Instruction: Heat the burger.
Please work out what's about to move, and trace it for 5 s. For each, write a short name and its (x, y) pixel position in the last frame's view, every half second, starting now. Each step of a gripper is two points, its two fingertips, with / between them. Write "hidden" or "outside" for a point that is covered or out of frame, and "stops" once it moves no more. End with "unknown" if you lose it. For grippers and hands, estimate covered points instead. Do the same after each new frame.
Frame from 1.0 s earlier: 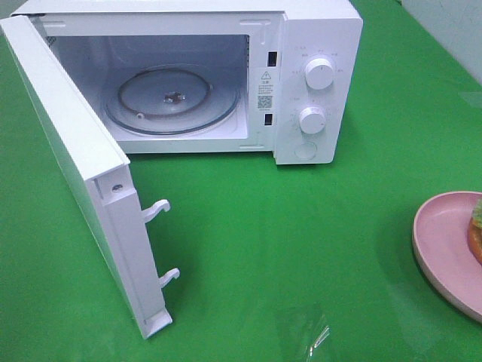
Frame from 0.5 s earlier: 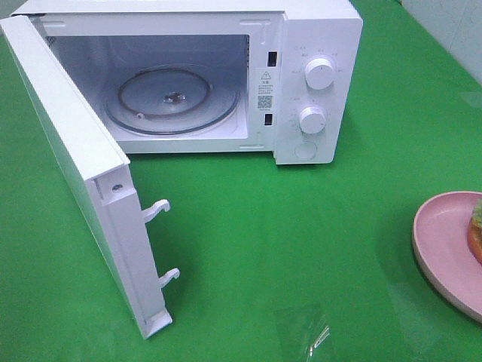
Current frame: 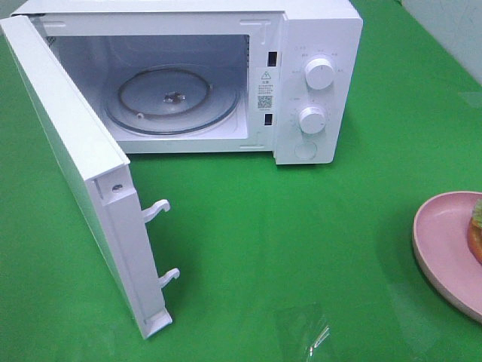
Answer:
white microwave door: (83, 162) (83, 162) (83, 162) (83, 162) (83, 162) (116, 138) (151, 109) (154, 102) (156, 96) stops
black robot gripper: outside outside outside outside (26, 114)/(35, 161) (71, 114)/(78, 160) (135, 110)/(143, 154) (178, 96)/(193, 134) (208, 86)/(224, 120) (219, 83)/(238, 111) (216, 123)/(223, 153)

